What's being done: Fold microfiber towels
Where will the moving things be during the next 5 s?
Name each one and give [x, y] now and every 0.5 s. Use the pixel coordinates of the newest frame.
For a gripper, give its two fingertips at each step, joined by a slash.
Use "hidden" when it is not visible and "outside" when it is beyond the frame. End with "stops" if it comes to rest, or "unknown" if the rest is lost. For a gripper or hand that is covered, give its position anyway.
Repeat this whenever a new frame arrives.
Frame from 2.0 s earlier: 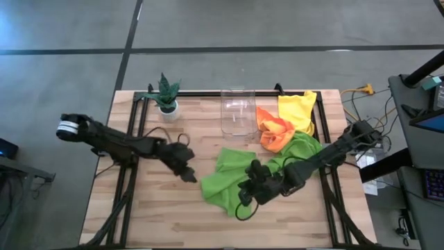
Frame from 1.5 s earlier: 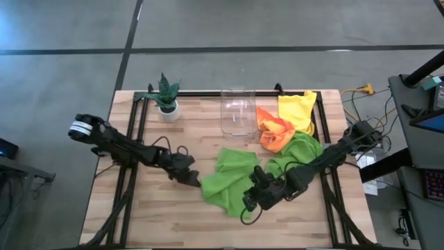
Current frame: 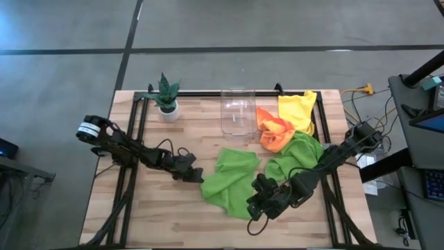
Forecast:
robot's left gripper: [204, 180]/[204, 180] [199, 175]/[199, 175] [202, 178]/[202, 178] [238, 196]/[238, 196] [243, 204]/[243, 204] [241, 200]/[243, 203] [219, 201]/[223, 209] [212, 180]/[213, 191] [210, 175]/[210, 186] [214, 176]/[212, 187] [213, 179]/[210, 190]
robot's right gripper: [247, 201]/[248, 201] [249, 203]/[249, 203] [250, 196]/[251, 196] [258, 207]/[258, 206] [264, 214]/[264, 213] [264, 213]/[264, 213] [255, 202]/[255, 201] [238, 166]/[242, 164] [239, 158]/[243, 157] [232, 164]/[236, 163] [235, 167]/[238, 166]

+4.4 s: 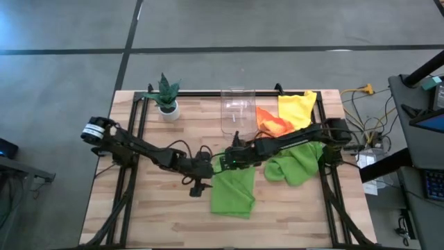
robot's left gripper: [214, 175]/[212, 186] [213, 179]/[211, 190] [213, 180]/[210, 191] [213, 180]/[211, 191] [213, 180]/[211, 191] [213, 180]/[211, 191] [213, 180]/[210, 191] [211, 182]/[209, 192] [216, 184]/[215, 194] [218, 181]/[218, 191] [219, 178]/[219, 188]
robot's right gripper: [230, 164]/[234, 164] [232, 167]/[236, 166] [239, 163]/[241, 163] [233, 165]/[236, 164] [235, 169]/[238, 168] [242, 164]/[242, 164] [250, 166]/[250, 166] [253, 166]/[255, 165] [259, 164]/[264, 161] [257, 167]/[261, 164] [258, 166]/[259, 165]

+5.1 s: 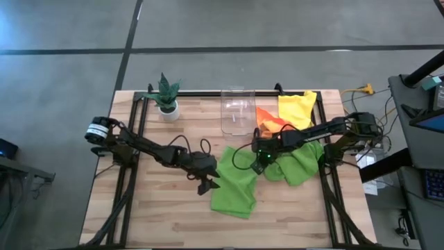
robot's left gripper: [219, 177]/[220, 187] [219, 177]/[220, 186] [220, 176]/[220, 186] [221, 170]/[222, 179] [222, 154]/[224, 162] [226, 143]/[227, 148] [224, 148]/[225, 152] [217, 150]/[217, 150] [209, 166]/[209, 166] [205, 170]/[205, 170] [205, 168]/[205, 172]
robot's right gripper: [258, 165]/[258, 165] [255, 152]/[255, 152] [254, 152]/[254, 152] [253, 153]/[255, 150] [246, 167]/[248, 163] [245, 187]/[247, 185] [243, 188]/[245, 186] [243, 186]/[245, 184] [239, 203]/[240, 201] [240, 205]/[241, 203] [245, 210]/[245, 208]

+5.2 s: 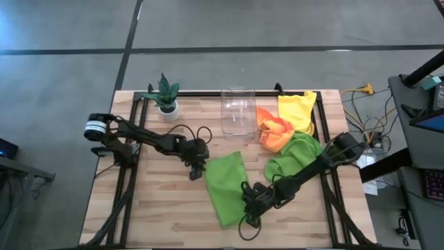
robot's left gripper: [204, 164]/[205, 170] [205, 162]/[206, 168] [216, 167]/[218, 173] [211, 169]/[213, 175] [204, 162]/[207, 168] [210, 176]/[212, 182] [213, 180]/[214, 186] [212, 181]/[214, 186] [212, 181]/[213, 187] [212, 187]/[213, 192] [212, 196]/[214, 201]
robot's right gripper: [245, 211]/[245, 209] [242, 206]/[243, 204] [236, 179]/[237, 177] [238, 167]/[239, 165] [242, 163]/[243, 162] [245, 189]/[247, 187] [249, 195]/[255, 191] [250, 196]/[254, 193] [248, 197]/[252, 195] [247, 197]/[248, 197] [247, 196]/[247, 196]

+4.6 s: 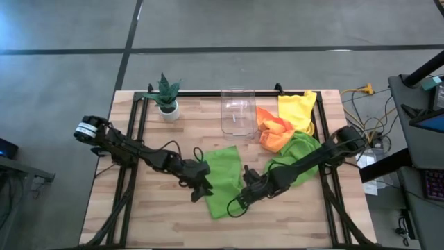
robot's left gripper: [212, 189]/[213, 194] [212, 197]/[214, 202] [210, 202]/[211, 207] [207, 201]/[208, 205] [208, 198]/[208, 204] [213, 192]/[213, 199] [204, 190]/[204, 197] [203, 172]/[203, 180] [195, 175]/[198, 180] [191, 166]/[196, 166] [195, 163]/[201, 163]
robot's right gripper: [247, 195]/[248, 195] [248, 197]/[248, 197] [245, 204]/[245, 204] [250, 215]/[251, 215] [250, 216]/[254, 211] [249, 205]/[250, 197] [254, 205]/[254, 200] [245, 198]/[246, 193] [239, 183]/[241, 178] stops

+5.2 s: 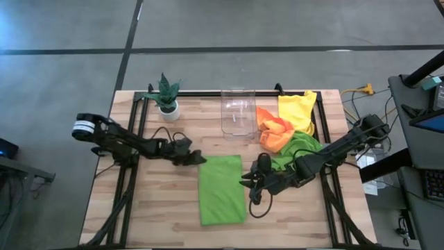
robot's left gripper: [197, 163]/[204, 163] [200, 164]/[205, 164] [203, 163]/[203, 163] [204, 162]/[205, 162] [207, 166]/[207, 166] [206, 167]/[206, 167] [207, 168]/[207, 168] [204, 167]/[204, 167] [204, 167]/[204, 167] [201, 163]/[201, 163] [202, 160]/[202, 160]
robot's right gripper: [240, 182]/[241, 177] [240, 181]/[241, 178] [235, 178]/[236, 176] [226, 164]/[227, 160] [220, 166]/[220, 158] [222, 161]/[221, 153] [222, 162]/[220, 154] [231, 164]/[230, 158] [232, 162]/[232, 160] [234, 159]/[234, 157] [234, 156]/[234, 156]

